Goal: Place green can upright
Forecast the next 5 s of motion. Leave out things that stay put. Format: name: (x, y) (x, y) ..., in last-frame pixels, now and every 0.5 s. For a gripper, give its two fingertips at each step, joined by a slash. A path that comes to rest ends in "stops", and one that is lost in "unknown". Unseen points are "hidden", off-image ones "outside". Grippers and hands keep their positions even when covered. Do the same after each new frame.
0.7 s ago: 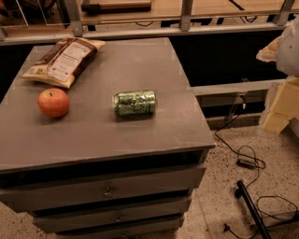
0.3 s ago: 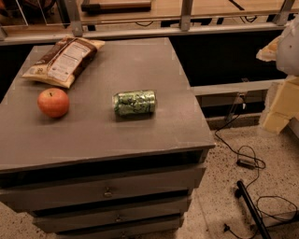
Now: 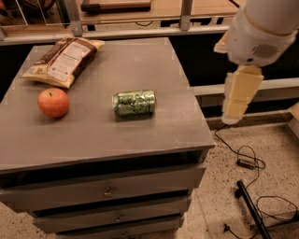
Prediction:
green can: (135, 103) (135, 103) (135, 103) (135, 103) (135, 103) (135, 103) (134, 102) (142, 91) (140, 82) (132, 80) (123, 78)
robot gripper: (229, 121)/(216, 49) (170, 117)/(163, 55) (134, 118)/(128, 62) (122, 122)/(118, 65) (119, 124)/(117, 70) (121, 124)/(120, 78) (120, 116)/(119, 92) (126, 102)/(127, 79) (124, 92)/(125, 70) (116, 88)/(117, 65) (112, 83)/(108, 62)

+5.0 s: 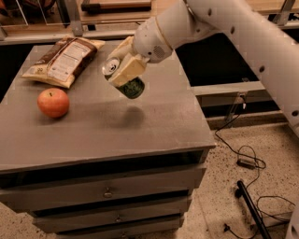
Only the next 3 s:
green can: (123, 78) (108, 73) (103, 80) (105, 92) (109, 101) (108, 102) (107, 103)
robot gripper: (112, 83)/(108, 62) (103, 75)/(98, 51) (99, 80)/(93, 56) (99, 93)/(93, 69) (103, 113)/(95, 82) (117, 112)/(100, 72) (129, 100)/(105, 58)

